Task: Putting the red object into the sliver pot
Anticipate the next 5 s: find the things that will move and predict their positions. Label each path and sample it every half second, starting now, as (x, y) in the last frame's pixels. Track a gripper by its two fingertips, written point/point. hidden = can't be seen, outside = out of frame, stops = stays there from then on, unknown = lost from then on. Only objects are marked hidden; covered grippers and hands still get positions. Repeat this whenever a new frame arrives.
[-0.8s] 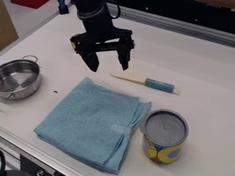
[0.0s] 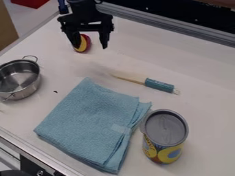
red toy fruit with yellow cut face: (81, 43) (81, 43) (81, 43) (81, 42) (83, 42) (84, 42) (83, 33) (70, 27) (39, 31) (19, 51) (17, 72)
black robot gripper: (77, 48)/(105, 49) (70, 36)/(95, 39) (64, 37)/(86, 41) (65, 41)/(86, 46) (68, 44)/(89, 50) (71, 46)/(91, 52) (70, 39)/(92, 42) (57, 33)/(79, 36) (25, 38)/(47, 42) (4, 51)/(24, 56) (1, 60)/(21, 67)

